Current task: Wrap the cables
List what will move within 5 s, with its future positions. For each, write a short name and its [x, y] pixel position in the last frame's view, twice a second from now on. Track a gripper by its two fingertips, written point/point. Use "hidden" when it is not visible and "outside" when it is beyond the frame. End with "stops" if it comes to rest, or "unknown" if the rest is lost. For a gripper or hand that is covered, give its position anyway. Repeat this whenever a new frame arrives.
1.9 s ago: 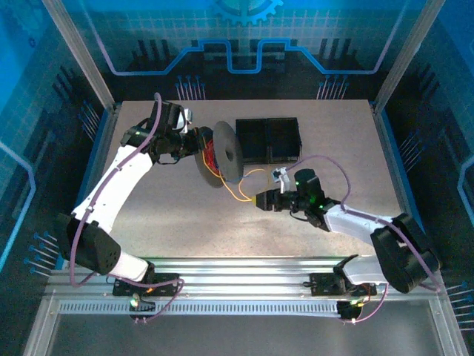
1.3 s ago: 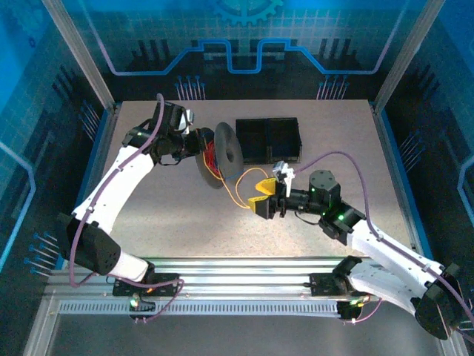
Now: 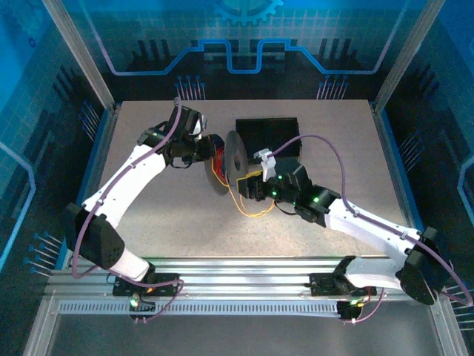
robot's right gripper: [238, 181]/[247, 177] [228, 179]/[229, 179] [209, 181]/[209, 180] [218, 170]/[218, 169] [217, 173]/[218, 166] [225, 192]/[240, 166] [273, 181]/[290, 172] [275, 193]/[281, 196] [262, 199]/[266, 200] [262, 198]/[265, 199] [259, 201]/[261, 202]

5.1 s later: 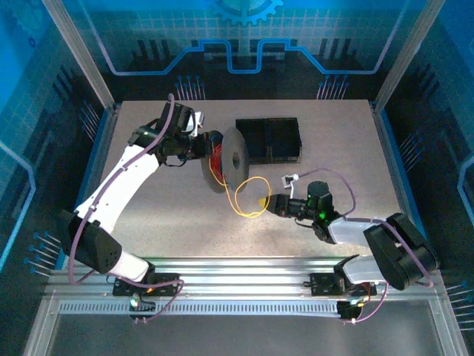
gray spool with red and blue cables: [225, 160] [230, 161] [233, 161] [241, 174] [253, 198] [258, 214] [257, 205] [244, 186] [236, 177] [227, 167] [212, 158]
yellow cable: [241, 191] [246, 192] [252, 188] [262, 186] [276, 184] [280, 174] [269, 154] [248, 150] [234, 160] [222, 167] [213, 177]
robot's left gripper: [210, 150]/[211, 150] [214, 150]/[215, 150] [215, 151]/[216, 151] [225, 160]/[225, 160] [242, 183]/[243, 184] [250, 200]/[251, 201] [249, 188]/[250, 189] [235, 173]/[236, 173] [222, 164]/[223, 164] [214, 158]/[215, 157] [194, 148]/[195, 147]
robot's right gripper: [260, 202]/[261, 202] [265, 201]/[265, 201] [284, 195]/[284, 195] [305, 174]/[306, 174] [323, 138]/[324, 138] [335, 104]/[335, 104] [296, 75]/[296, 76] [254, 90]/[255, 90] [215, 134]/[216, 134] [218, 165]/[218, 165] [223, 215]/[223, 215]

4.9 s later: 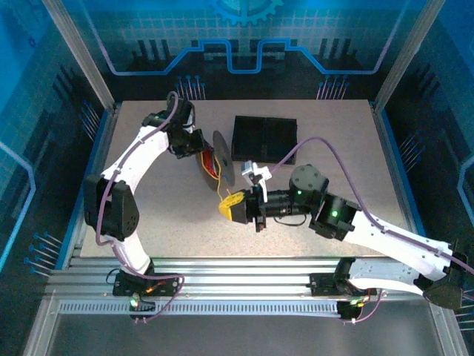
gray spool with red and blue cables: [216, 161] [198, 148] [196, 136] [210, 137] [241, 164] [255, 181] [250, 177] [233, 168] [224, 172] [225, 177] [225, 180]
yellow cable: [215, 178] [206, 175] [214, 166] [228, 162] [253, 169] [268, 168] [251, 160] [224, 166] [221, 182] [221, 186] [221, 189]
robot's left gripper: [199, 151]/[200, 150] [180, 140]/[181, 140] [176, 126]/[177, 126] [187, 128]/[188, 127] [225, 153]/[226, 153] [244, 167]/[244, 167] [239, 163]/[240, 163] [219, 154]/[220, 154] [207, 160]/[208, 160] [204, 162]/[205, 162] [202, 176]/[203, 175]
robot's right gripper: [221, 209]/[221, 209] [227, 228]/[228, 228] [259, 206]/[259, 205] [287, 183]/[287, 183] [310, 163]/[310, 164] [316, 129]/[316, 129] [261, 115]/[261, 115] [222, 151]/[223, 151] [228, 186]/[229, 185] [234, 193]/[234, 193] [241, 198]/[242, 198]

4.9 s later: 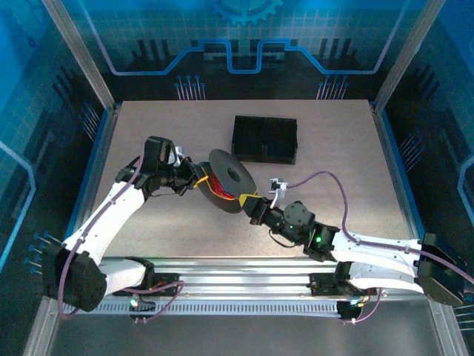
gray spool with red and blue cables: [226, 181] [222, 176] [221, 174] [221, 171] [222, 166] [223, 161] [225, 159] [228, 161] [229, 161] stops
yellow cable: [221, 190] [217, 186] [216, 185] [216, 182] [216, 179] [218, 174] [220, 173] [223, 174] [224, 174] stops
robot's left gripper: [204, 175]/[204, 175] [199, 174]/[200, 173] [200, 176]/[201, 176] [201, 173]/[201, 172] [203, 166]/[203, 165] [204, 161]/[204, 160] [205, 164]/[205, 163] [206, 160]/[207, 160] [207, 160]/[208, 159] [206, 156]/[207, 155] [213, 158]/[213, 157]
robot's right gripper: [243, 196]/[243, 196] [227, 196]/[228, 196] [234, 201]/[234, 201] [235, 196]/[235, 196] [238, 185]/[237, 186] [235, 183]/[235, 183] [238, 191]/[238, 196] [231, 196]/[231, 201] [236, 213]/[238, 214] [251, 204]/[258, 192] [242, 196]/[251, 182]

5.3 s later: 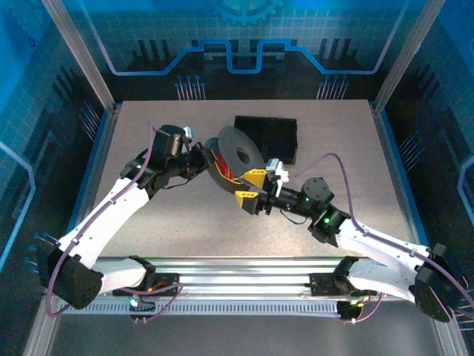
gray spool with red and blue cables: [234, 160] [233, 162] [233, 163] [230, 163] [226, 163] [223, 162] [229, 162] [236, 161] [245, 164] [250, 170] [250, 174]
yellow cable: [227, 172] [227, 173] [226, 174] [225, 177] [222, 179] [221, 179] [227, 180] [234, 179] [243, 182] [245, 186] [240, 187]
robot's left gripper: [214, 158]/[214, 158] [214, 160]/[215, 159] [214, 160]/[215, 160] [212, 162]/[213, 162] [204, 162]/[205, 161] [205, 163]/[206, 162] [210, 164]/[210, 163] [217, 162]/[218, 161] [226, 166]/[227, 166] [229, 170]/[230, 170] [228, 172]/[229, 171]
robot's right gripper: [237, 192]/[245, 176] [235, 179]/[239, 170] [236, 174]/[236, 173] [236, 180]/[236, 180] [237, 192]/[237, 192] [237, 192]/[237, 193] [246, 192]/[246, 192] [251, 189]/[251, 189] [265, 184]/[264, 185] [267, 182]/[265, 190] [263, 185]/[265, 195]

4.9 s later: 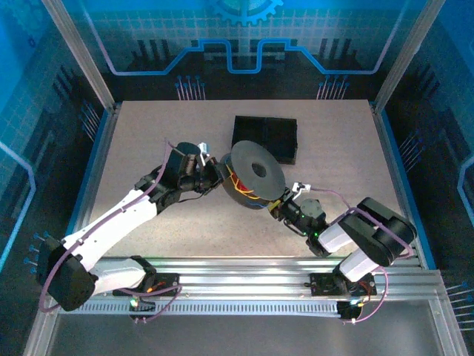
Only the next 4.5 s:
gray spool with red and blue cables: [252, 174] [244, 171] [217, 159] [206, 158] [205, 159] [208, 160] stops
yellow cable: [243, 188] [230, 181] [207, 165] [196, 163] [195, 167] [200, 170] [205, 170] stops
robot's left gripper: [229, 173]/[230, 172] [217, 164]/[218, 164] [193, 152]/[194, 151] [180, 156]/[181, 156] [182, 159]/[183, 159] [171, 182]/[176, 167] [144, 184]/[156, 163] [132, 182]/[155, 167] [141, 174]/[166, 167] [147, 168]/[172, 165]
robot's right gripper: [264, 185]/[265, 195] [259, 187]/[268, 196] [251, 210]/[261, 207] [273, 200]/[292, 192] [277, 207]/[298, 200] [277, 208]/[300, 201] [290, 198]/[315, 191] [328, 172]/[354, 176] [331, 182]/[355, 189] [320, 170]/[345, 173]

